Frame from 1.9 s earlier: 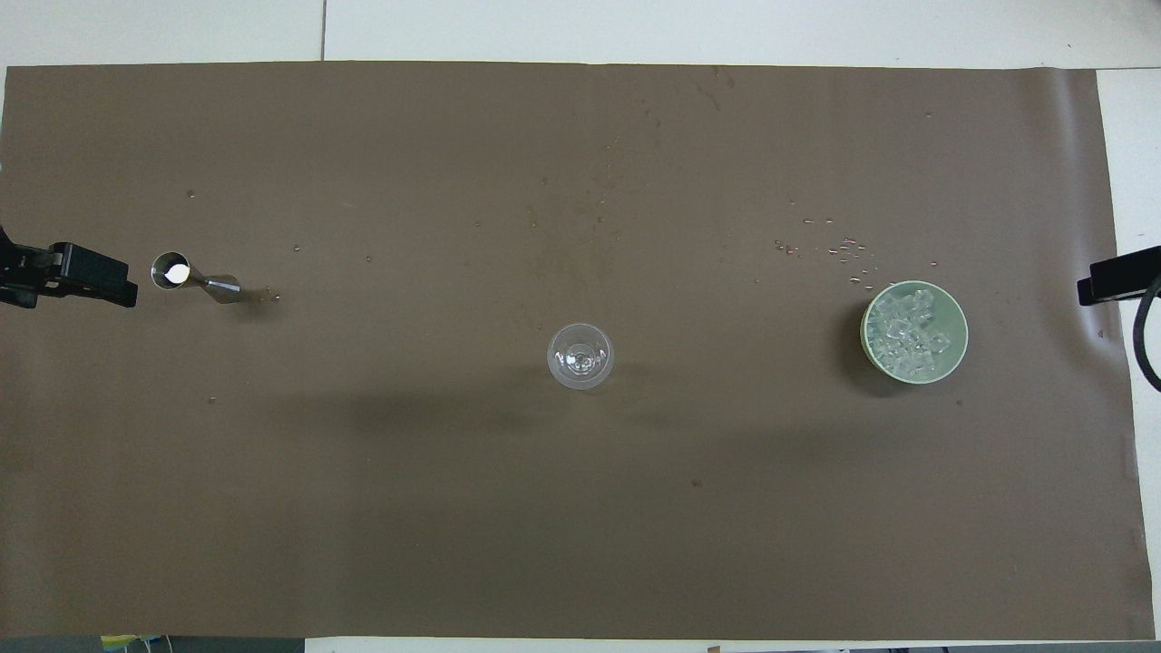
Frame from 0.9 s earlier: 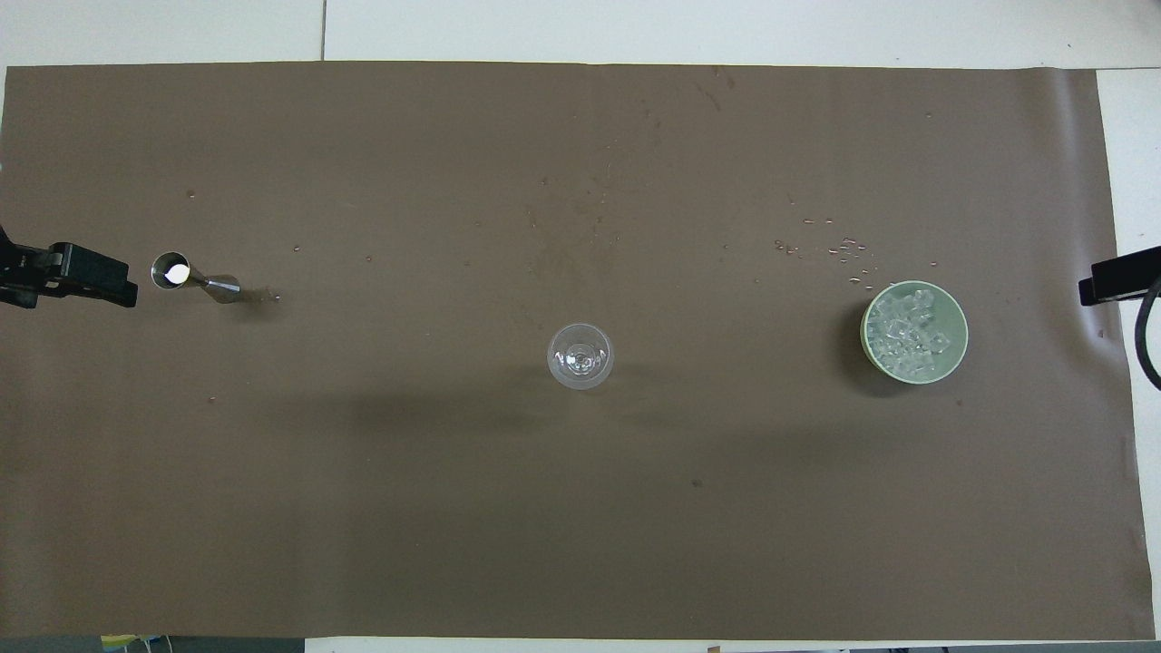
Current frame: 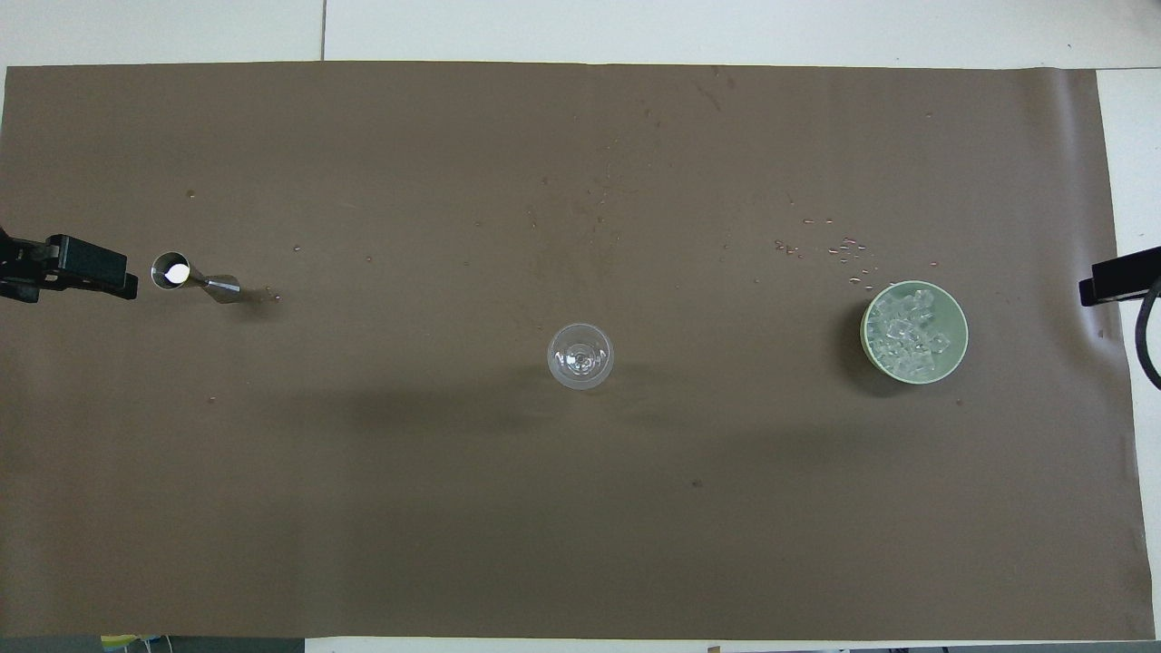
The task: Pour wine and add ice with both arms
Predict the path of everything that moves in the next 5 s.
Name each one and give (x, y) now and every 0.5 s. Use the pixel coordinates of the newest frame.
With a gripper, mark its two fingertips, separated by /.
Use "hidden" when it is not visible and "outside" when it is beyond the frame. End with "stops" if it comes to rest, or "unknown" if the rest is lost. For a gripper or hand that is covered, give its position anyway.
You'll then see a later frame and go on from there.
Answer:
robot's left gripper: (127, 288)/(35, 293) (124, 269)/(47, 312) (117, 224)/(79, 294) (125, 205)/(110, 274) (130, 231)/(127, 295) (160, 257)/(162, 318) (179, 256)/(185, 317) (195, 262)/(206, 321) (193, 266)/(207, 325) (194, 258)/(212, 316) (195, 259)/(212, 310)

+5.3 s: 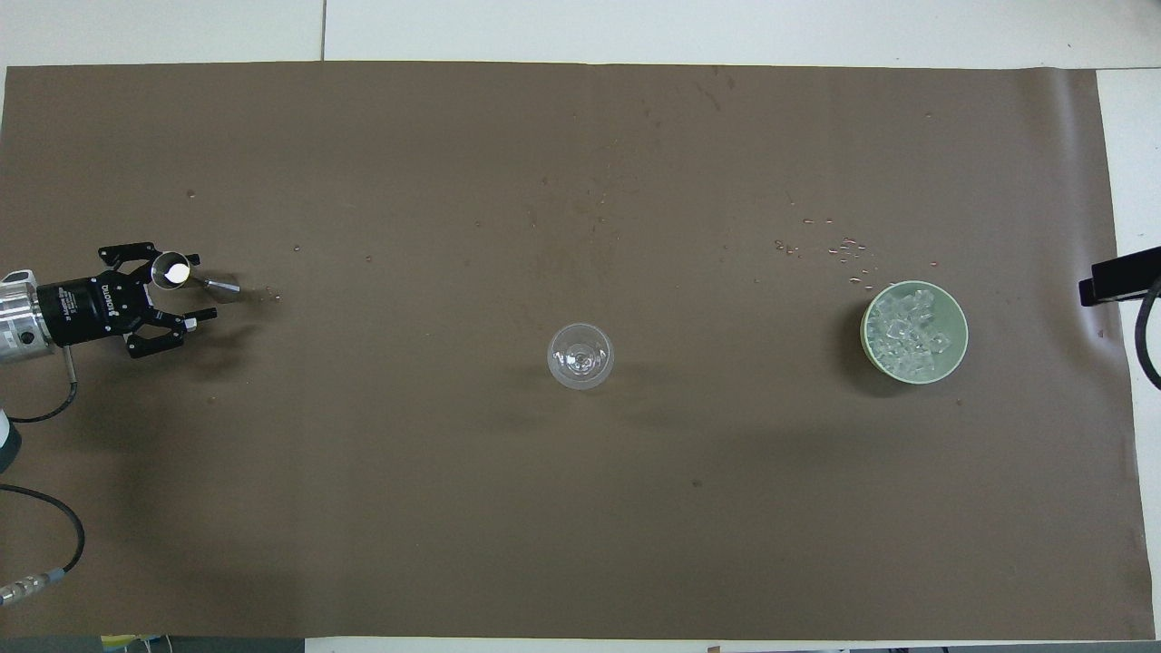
steel jigger: (196, 279) (198, 283) (180, 274) (225, 269) (343, 298) (466, 319) (508, 335) (525, 345) (530, 349) stops
robot's left gripper: (196, 259)/(212, 308) (209, 274)/(213, 288) (195, 265)/(199, 280) (248, 260)/(250, 279) (359, 291)/(358, 311) (473, 317)/(472, 336) (504, 344)/(502, 362) (504, 334)/(504, 351) (512, 344)/(512, 362) (506, 332)/(505, 350) (507, 332)/(505, 350)

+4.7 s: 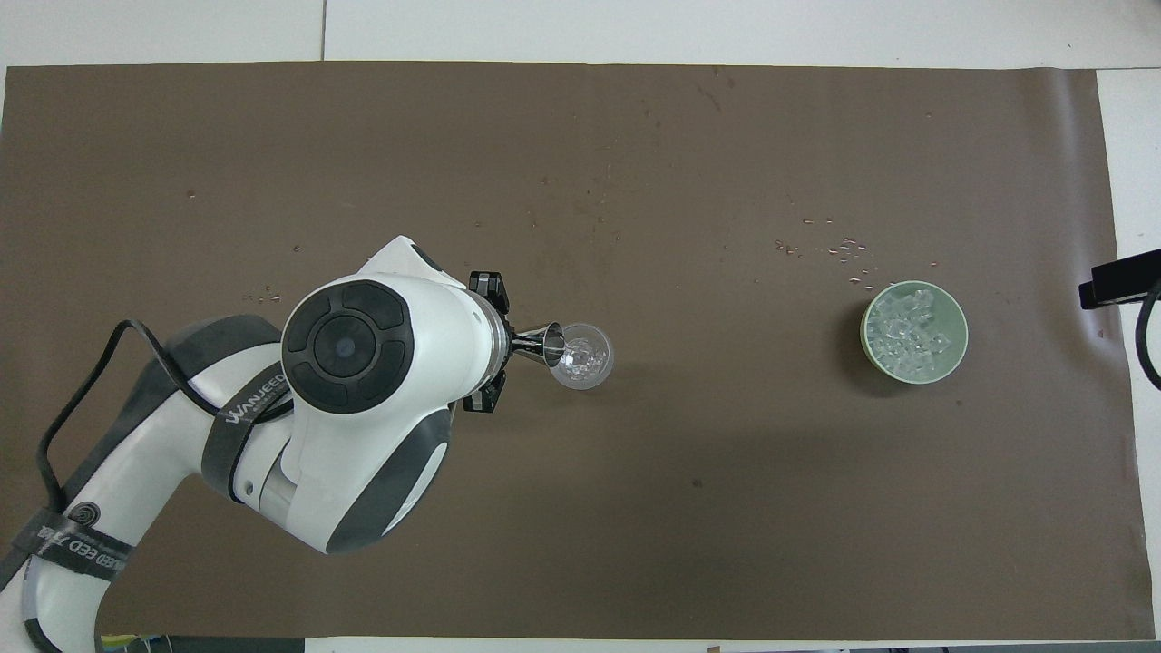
steel jigger: (532, 343) (540, 348) (543, 350) (540, 347) (523, 334) (474, 306) (377, 275) (286, 269) (237, 271) (213, 263) (205, 265)
robot's left gripper: (504, 329)/(503, 347) (510, 333)/(508, 350) (511, 330)/(508, 347) (512, 326)/(508, 344) (503, 321)/(501, 339) (460, 300)/(459, 319) (357, 264)/(358, 283) (275, 268)/(276, 286) (255, 272)/(257, 289) (228, 254)/(231, 270) (217, 259)/(220, 274)
robot's right gripper: outside/(1088, 296) outside/(1092, 306) outside/(1076, 300) (1153, 269)/(1051, 274) (1119, 287)/(1024, 294) (1077, 300)/(989, 309) (1025, 311)/(947, 325) (985, 298)/(915, 316) (937, 301)/(880, 323) (943, 311)/(895, 337) (929, 308)/(886, 332)

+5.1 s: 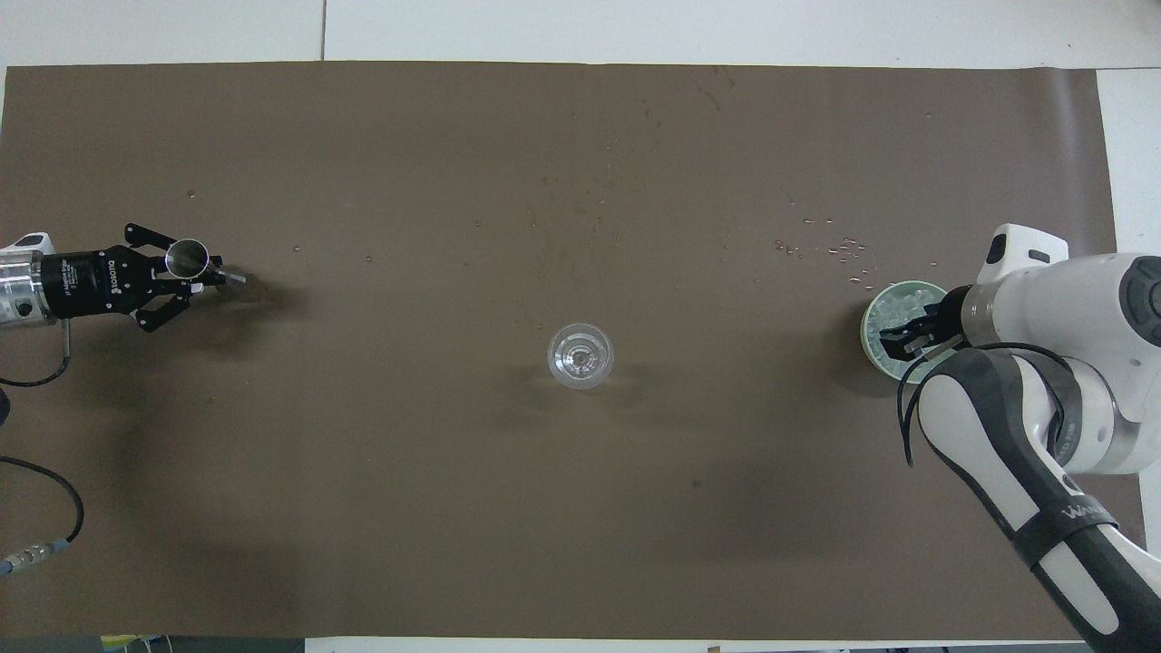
steel jigger: (203, 267) (219, 286) stops
robot's left gripper: (220, 262)/(222, 276) (234, 281)/(237, 295) (230, 272)/(238, 303) (199, 259)/(211, 322) (203, 266)/(198, 330) (162, 226)/(149, 290) (150, 191)/(117, 254) (173, 217)/(105, 257) (111, 250)/(27, 266) (81, 266)/outside (132, 301)/(38, 303)

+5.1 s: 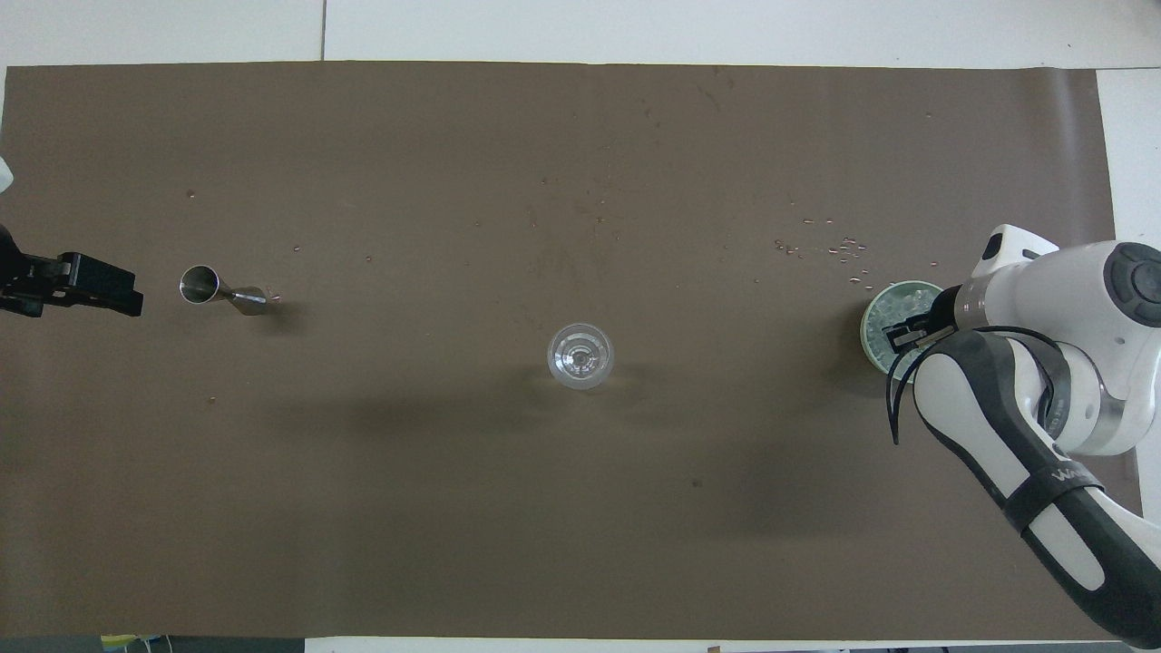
robot's right gripper: (908, 325)/(887, 333) (908, 325)/(887, 333) (913, 315)/(892, 324) (940, 299)/(917, 309) (861, 286)/(833, 292) (720, 317)/(690, 317) (607, 339)/(577, 337) (601, 345)/(572, 343) stops

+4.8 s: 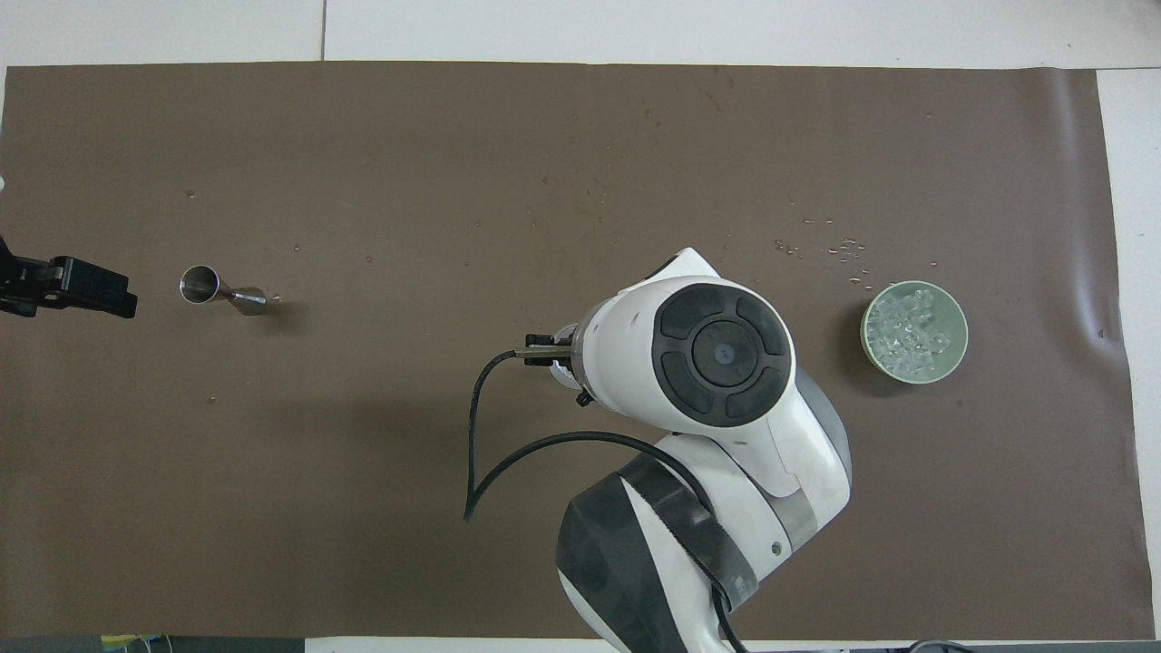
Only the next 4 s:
robot's right gripper: (601, 353)/(565, 351) (663, 323)/(613, 317) (938, 279)/(844, 268) (1133, 286)/(1037, 276) outside/(1095, 298) outside/(1082, 301) outside/(1072, 306) outside/(1078, 312) outside/(1084, 313)

